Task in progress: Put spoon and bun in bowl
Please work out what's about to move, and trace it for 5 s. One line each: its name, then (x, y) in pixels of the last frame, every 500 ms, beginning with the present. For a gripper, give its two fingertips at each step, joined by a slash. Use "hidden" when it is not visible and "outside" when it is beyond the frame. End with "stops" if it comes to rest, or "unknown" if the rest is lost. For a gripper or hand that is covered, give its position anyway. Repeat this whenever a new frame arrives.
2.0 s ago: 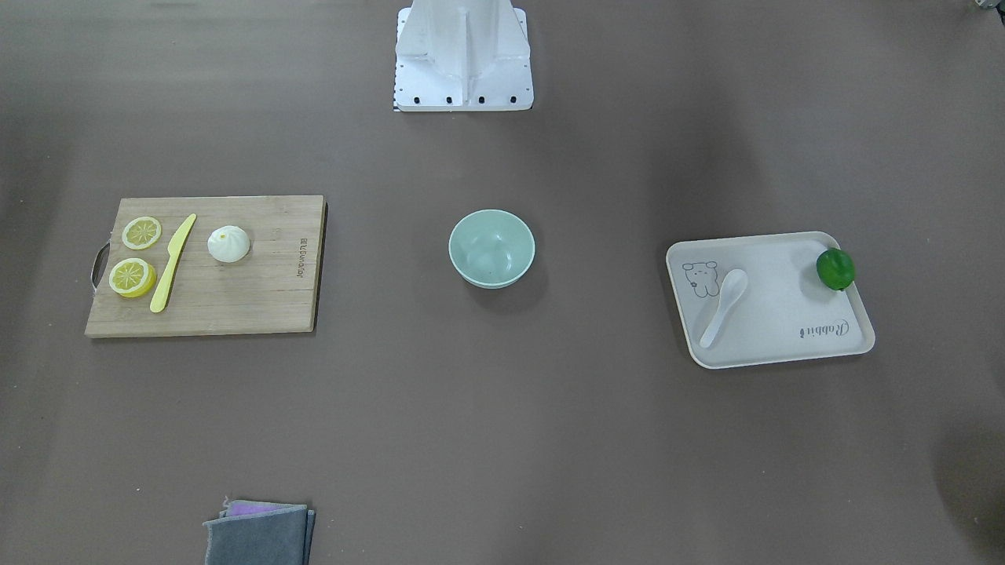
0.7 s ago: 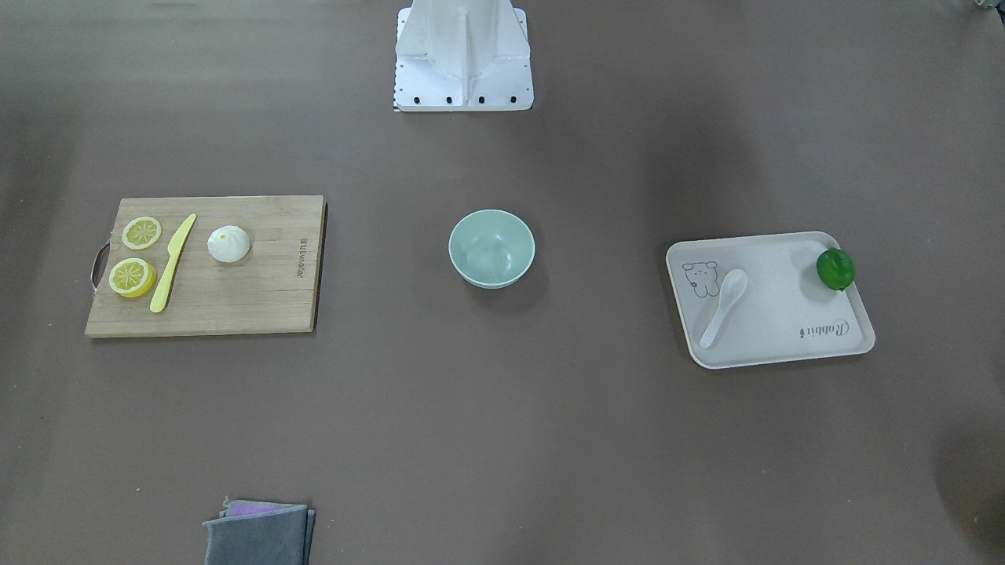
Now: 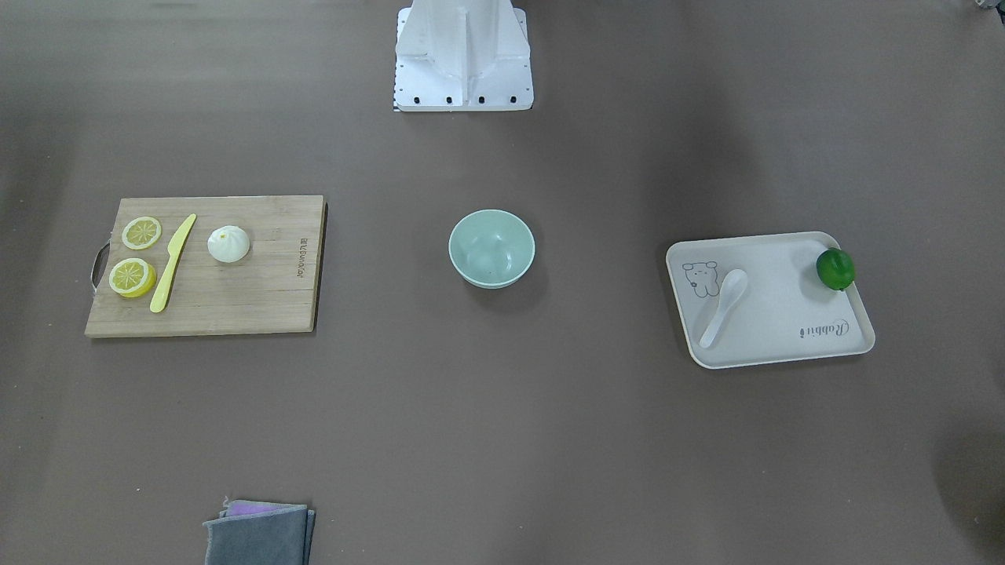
white spoon: (724, 306) (724, 306) (724, 306) (724, 306) (724, 306) (724, 306) (724, 306) (724, 306) (719, 306) (708, 305) (697, 304)
robot's left gripper: outside outside outside outside (989, 232)/(924, 211) (882, 282)/(825, 258) (803, 322)/(757, 296) (756, 324)/(716, 301) (738, 323)/(703, 303) (726, 326)/(701, 312) (712, 320)/(703, 316)
robot's right gripper: outside outside outside outside outside (16, 236)/outside (106, 234)/(47, 249) (129, 232)/(71, 248) (138, 230)/(81, 246) stops

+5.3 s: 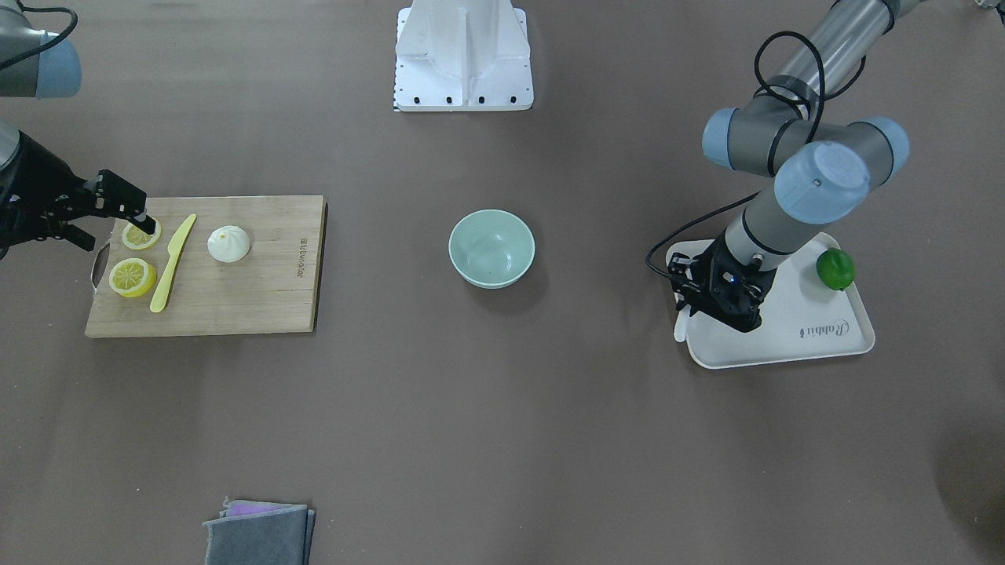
white spoon: (689, 303) (582, 269) (500, 251) (479, 264) stops
white bun: (229, 243) (229, 243) (229, 243) (229, 243) (229, 243) (229, 243) (269, 247) (319, 246) (396, 235) (485, 240) (486, 237)
robot's left gripper: (686, 313)/(678, 309) (573, 271)/(564, 268) (496, 258)/(488, 255) (476, 271)/(466, 268) (496, 277)/(448, 264) (513, 284)/(453, 269) (542, 295)/(479, 281) (677, 299)/(615, 277) (757, 293)/(698, 268) (767, 293)/(708, 269) (772, 295)/(713, 272)
robot's right gripper: (152, 230)/(96, 245) (197, 232)/(141, 245) (240, 227)/(185, 238) (248, 229)/(194, 239) (245, 238)/(197, 246) (243, 243)/(213, 247) (250, 244)/(238, 246) (333, 245)/(323, 246) (443, 235)/(436, 236) (490, 240)/(483, 240) (487, 225)/(438, 227)

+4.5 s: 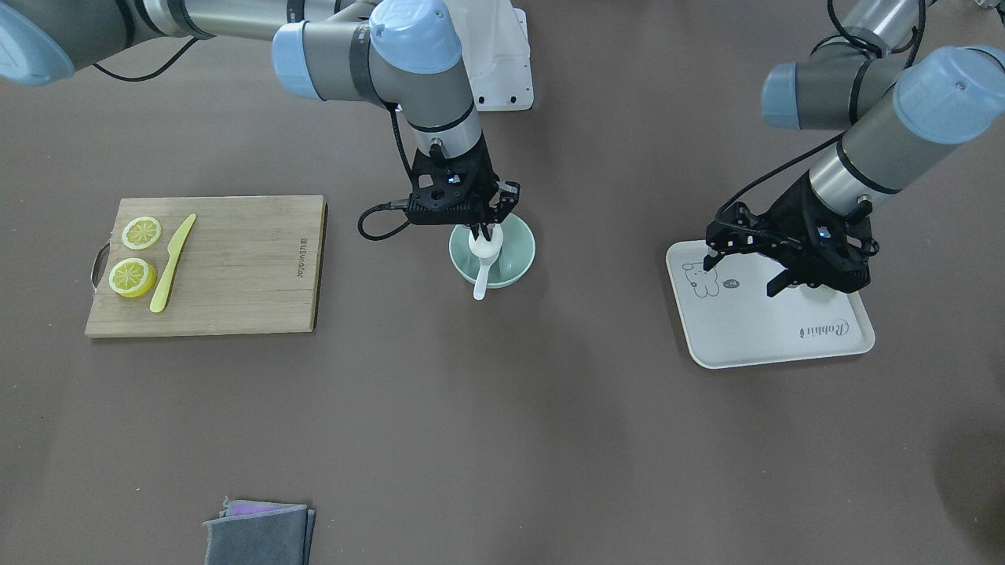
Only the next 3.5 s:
robot's left gripper: (767, 293)/(708, 269) (772, 295)/(713, 272) (853, 298)/(791, 276) outside/(936, 251) outside/(988, 199) outside/(1002, 186) outside outside
robot's right gripper: (490, 240)/(483, 240) (488, 226)/(439, 227) (329, 251)/(266, 259) (102, 270)/(27, 287) outside outside stops

